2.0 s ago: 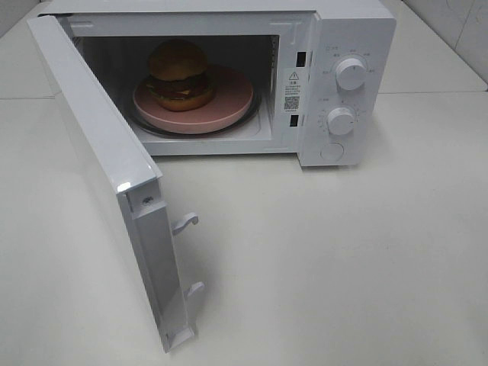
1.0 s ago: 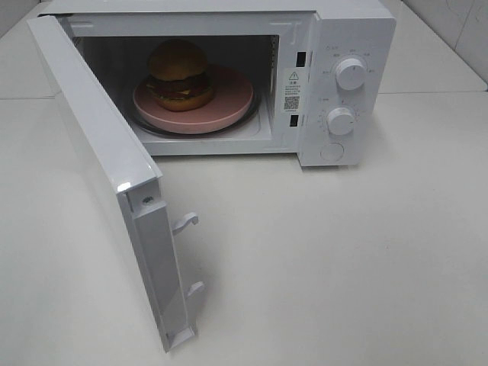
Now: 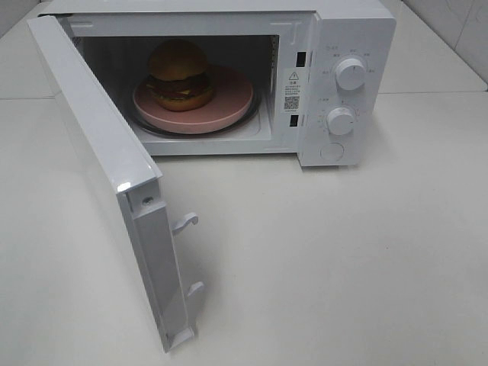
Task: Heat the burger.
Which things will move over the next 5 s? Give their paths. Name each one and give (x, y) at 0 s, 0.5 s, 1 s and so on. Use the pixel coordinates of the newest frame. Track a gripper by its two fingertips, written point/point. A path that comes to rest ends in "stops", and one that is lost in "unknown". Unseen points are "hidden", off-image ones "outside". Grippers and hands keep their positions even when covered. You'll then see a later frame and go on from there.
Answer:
white microwave door: (109, 171) (109, 171) (109, 171) (109, 171) (109, 171) (109, 171) (109, 171) (109, 171) (114, 169) (139, 158) (168, 134)
left gripper: outside outside outside outside outside outside outside outside (55, 129)/(7, 128) (85, 115)/(34, 114) (123, 106)/(70, 104)

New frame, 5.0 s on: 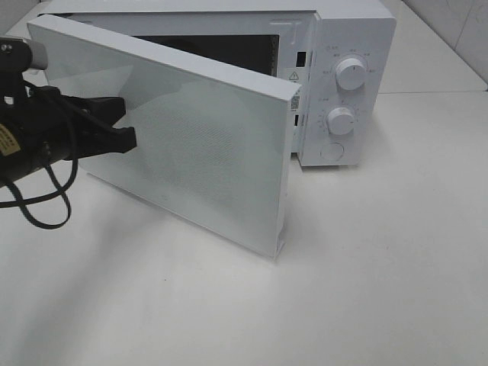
white microwave door: (168, 134) (182, 111) (184, 98) stops
left gripper: (123, 106)/(70, 104) (172, 89)/(120, 87) (221, 75)/(169, 75) (254, 80)/(202, 79) (271, 82)/(219, 81) (296, 86)/(243, 85) (342, 138)/(291, 134) (336, 230)/(288, 216) (274, 237)/(216, 216) (155, 219)/(82, 203) outside

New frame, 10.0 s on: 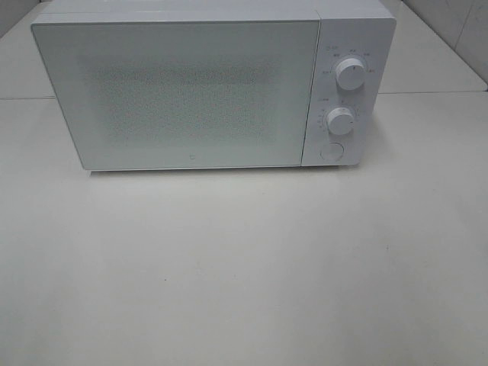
right gripper: outside outside outside (441, 99)/(486, 95) (405, 108)/(476, 101) (381, 125)/(450, 122) (345, 153)/(410, 150) (334, 128)/(392, 127) (322, 122)/(377, 121) (319, 120)/(373, 120) (316, 118)/(370, 118)

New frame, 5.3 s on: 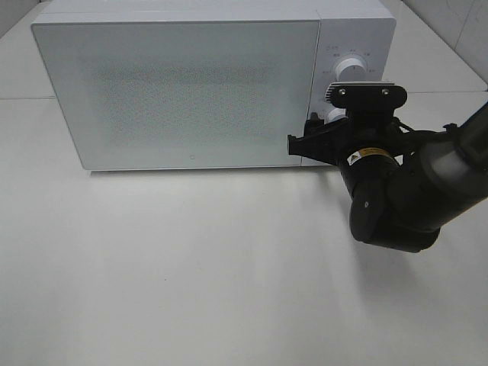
right gripper: (314, 117)/(368, 117) (325, 120)/(356, 120) (327, 117)/(355, 124) (329, 114)/(353, 127) (337, 109)/(342, 134) (339, 108)/(341, 134) (339, 109)/(342, 136) (339, 110)/(343, 141) (339, 114)/(344, 158) (350, 88)/(363, 135) (352, 59)/(357, 94)

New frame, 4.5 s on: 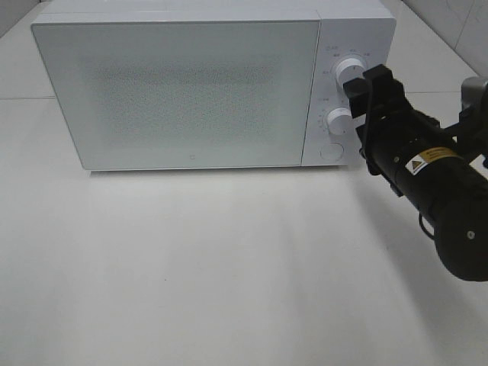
right gripper: (350, 88)/(363, 135) (352, 59)/(357, 94) (380, 71)/(360, 113) (410, 72)/(377, 114) outside outside outside outside outside outside outside

